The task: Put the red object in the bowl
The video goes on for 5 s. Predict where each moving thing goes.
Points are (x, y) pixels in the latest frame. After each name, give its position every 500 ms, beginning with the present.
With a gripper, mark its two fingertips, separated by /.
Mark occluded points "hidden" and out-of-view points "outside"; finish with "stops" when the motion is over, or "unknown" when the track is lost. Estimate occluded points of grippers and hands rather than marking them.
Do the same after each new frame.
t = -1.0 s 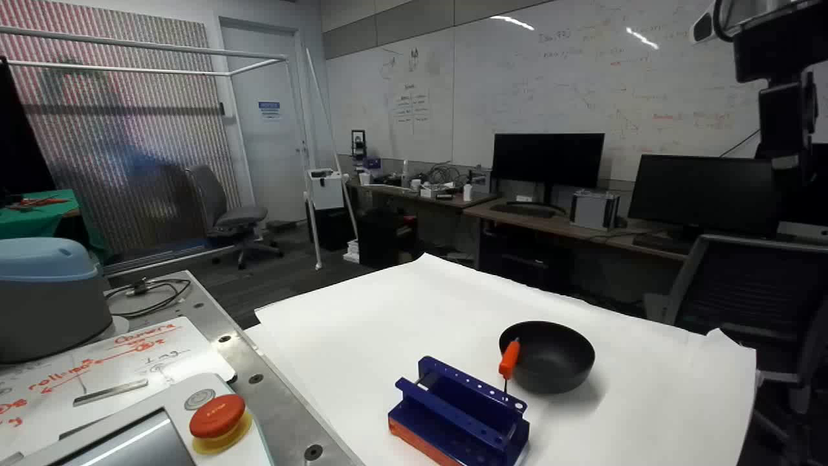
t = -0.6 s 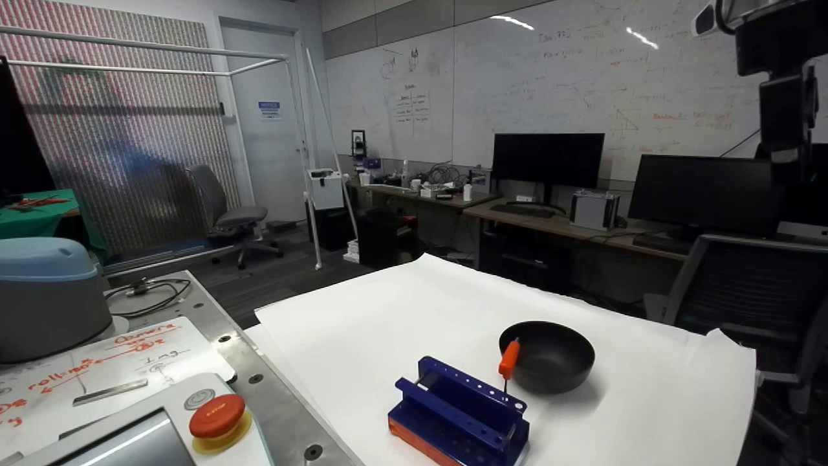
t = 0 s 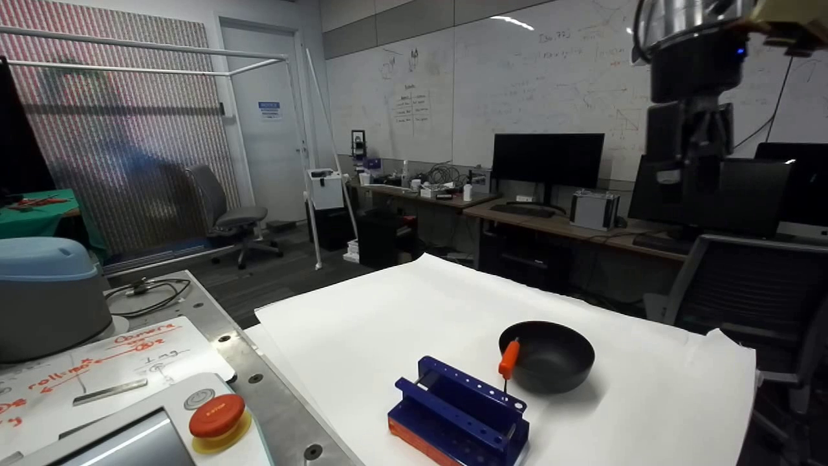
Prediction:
red-handled hex key: (508, 370) (508, 370) (508, 370) (508, 370) (509, 369) (509, 343) (511, 292) (526, 300) (542, 308) (540, 321) (518, 339)
gripper: (711, 195)/(679, 206) (591, 254)/(534, 260) (568, 319)/(510, 326) (544, 351)/(488, 355) (534, 378)/(502, 380) (516, 359)/(504, 360) (523, 263)/(511, 263) (572, 245)/(561, 247) (564, 298)/(555, 302) (558, 312)/(538, 323) (555, 300)/(512, 321)

